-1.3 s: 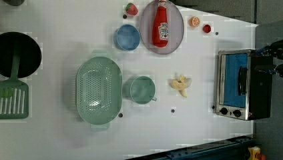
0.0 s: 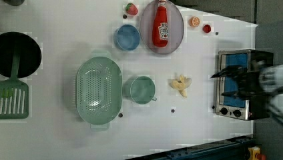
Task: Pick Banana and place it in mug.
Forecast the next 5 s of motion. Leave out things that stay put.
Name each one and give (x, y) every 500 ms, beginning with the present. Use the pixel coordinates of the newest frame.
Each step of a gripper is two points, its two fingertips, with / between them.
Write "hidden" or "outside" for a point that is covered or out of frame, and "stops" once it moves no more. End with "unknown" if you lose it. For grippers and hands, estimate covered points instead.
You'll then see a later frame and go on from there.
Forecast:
peeled toy banana: (181, 85) (181, 85) (181, 85) (182, 81) (192, 79) (218, 80) (245, 80) (207, 87) (164, 96) (146, 96) (141, 93)
black two-finger gripper: (211, 77)/(221, 94) (190, 82)/(200, 96) (181, 77)/(189, 91) (179, 78)/(185, 87) (186, 79)/(191, 85) (212, 79)/(217, 87) (238, 80)/(244, 89) (199, 88)/(206, 97) (156, 98)/(163, 106) (139, 96)/(145, 104) (135, 89)/(142, 103)

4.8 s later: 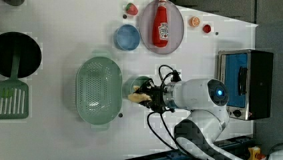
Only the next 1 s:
black two-finger gripper: (133, 93)/(139, 103) (138, 84)/(147, 102) (150, 76)/(160, 98)

